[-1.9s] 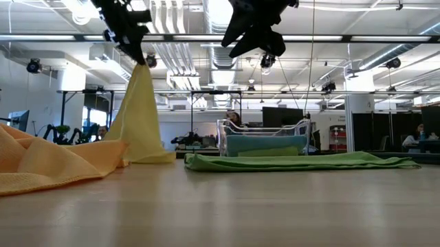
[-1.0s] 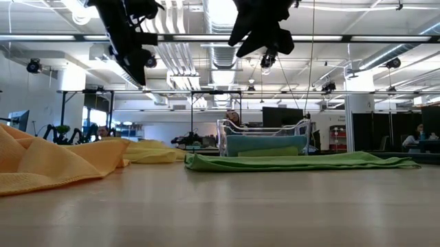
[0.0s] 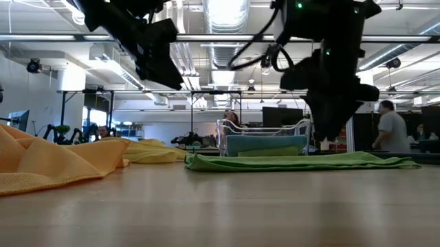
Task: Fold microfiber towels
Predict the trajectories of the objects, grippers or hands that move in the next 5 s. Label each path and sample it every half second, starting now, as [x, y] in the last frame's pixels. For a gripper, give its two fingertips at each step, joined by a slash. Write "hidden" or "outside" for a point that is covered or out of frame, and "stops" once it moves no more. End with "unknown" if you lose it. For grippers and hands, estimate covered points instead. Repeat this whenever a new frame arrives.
green microfiber towel: [300, 163] [300, 163] [300, 163] [299, 163] [298, 164] [297, 165] [297, 165] [297, 165] [336, 170] [375, 176] [362, 175]
robot's left gripper: [180, 89]/[183, 84] [195, 118]/[197, 115] [207, 146]/[209, 146] [207, 166]/[208, 165] [221, 168]/[217, 161] [215, 118]/[215, 111] [203, 74]/[204, 68] [194, 86]/[194, 82] [194, 97]/[194, 94] [196, 98]/[196, 96] [207, 88]/[209, 83]
robot's right gripper: [321, 140]/[329, 140] [337, 141]/[345, 141] [328, 150]/[337, 151] [333, 156]/[343, 157] [294, 143]/[302, 146] [267, 121]/[275, 128] [260, 143]/[268, 150] [259, 167]/[265, 171] [340, 183]/[345, 186] outside [380, 166]/[381, 169]

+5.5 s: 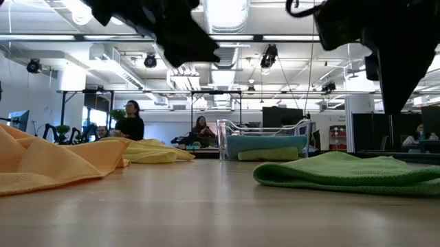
green microfiber towel: [349, 175] [349, 175] [349, 175] [345, 176] [335, 182] [325, 195] [322, 200] stops
robot's left gripper: [220, 60]/[219, 49] [269, 81]/[273, 70] [294, 111]/[302, 103] [297, 161]/[305, 158] [256, 201]/[261, 198] [240, 190]/[240, 190] [296, 127]/[297, 126] [279, 73]/[287, 46] outside [187, 27]/[151, 4] [180, 117]/[112, 131]
robot's right gripper: [392, 110]/[391, 114] [397, 69]/[397, 74] [422, 68]/[423, 73] [429, 72]/[431, 77] [431, 79]/[433, 83] [435, 89]/[436, 94] outside outside outside outside outside

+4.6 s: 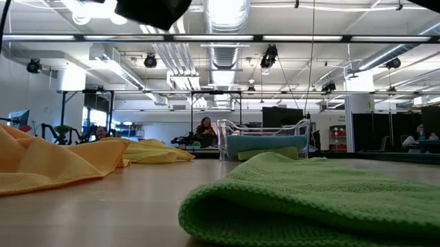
green microfiber towel: [322, 200] [322, 200] [322, 200] [323, 200] [328, 198] [331, 171] [316, 102] [306, 115] [305, 149] [305, 168] [306, 173]
robot's left gripper: [170, 21]/outside [184, 129]/[112, 149] [193, 136]/[130, 159] [218, 184]/[157, 225] [235, 198]/[203, 226] [212, 181]/[211, 182] outside outside [221, 86]/[221, 86] [229, 123]/[229, 123] [230, 125]/[230, 125]
robot's right gripper: outside outside outside outside outside outside outside outside [372, 67]/[372, 67] [363, 123]/[363, 123] [360, 134]/[361, 132]

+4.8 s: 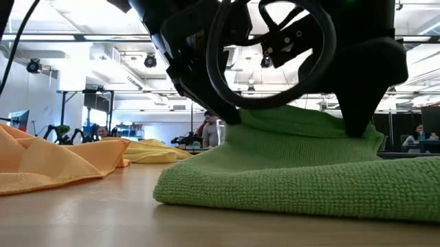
green microfiber towel: [306, 172] [306, 176] [306, 179] [306, 181] [306, 181] [268, 177] [270, 172] [272, 167] stops
robot's left gripper: [233, 123]/[233, 123] [230, 126]/[230, 125] [213, 87]/[215, 71] [253, 50]/[262, 11] [230, 174]/[244, 159] [190, 193]/[180, 198] [203, 168]/[193, 174] [234, 130]/[226, 138] [228, 112]/[227, 118] [222, 46]/[225, 44] [191, 43]/[199, 36]
robot's right gripper: [361, 133]/[361, 133] [357, 131]/[358, 125] [355, 73]/[356, 72] [355, 26]/[358, 28] [355, 27]/[357, 29] [362, 52]/[365, 53] [384, 74]/[386, 74] [399, 81]/[401, 80] [396, 61]/[399, 62] [395, 61]/[398, 62] [365, 50]/[368, 52]

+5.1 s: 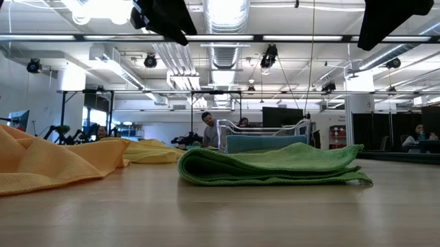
green microfiber towel: [272, 166] [272, 166] [272, 166] [272, 166] [272, 166] [272, 166] [272, 166] [273, 166] [276, 165] [284, 156] [292, 134]
robot's left gripper: [187, 44]/[195, 36] [165, 79]/[174, 65] [152, 119]/[168, 99] [156, 163]/[178, 144] [162, 173]/[184, 156] [168, 172]/[190, 155] [173, 178]/[195, 162] [181, 191]/[202, 176] [200, 173]/[207, 168] [226, 149]/[226, 149] [251, 106]/[251, 106]
robot's right gripper: [362, 48]/[365, 50] [356, 43]/[359, 44] [346, 54]/[348, 58] [331, 76]/[340, 86] [314, 100]/[327, 113] [305, 130]/[319, 142] [295, 150]/[310, 160] [283, 160]/[299, 171] [293, 168]/[295, 170] [287, 150]/[287, 150] [287, 109]/[287, 109]

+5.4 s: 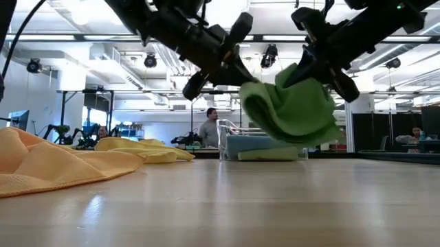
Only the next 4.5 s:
green microfiber towel: [291, 110] [276, 110] [263, 113] [263, 116] [263, 121] [262, 125] [263, 128] [263, 129] [262, 131] [262, 133]
robot's left gripper: [254, 85]/[254, 85] [243, 86]/[243, 86] [234, 93]/[234, 93] [237, 99]/[237, 99] [235, 110]/[235, 110] [234, 115]/[234, 115] [233, 123]/[234, 122] [234, 121]/[235, 121] stops
robot's right gripper: [285, 90]/[285, 90] [283, 93]/[283, 93] [278, 101]/[278, 101] [274, 112]/[274, 112] [271, 122]/[271, 122] [276, 127]/[276, 127] [278, 129]/[279, 129] [279, 130]/[283, 130] [276, 124]/[280, 125] [277, 125]/[281, 125]

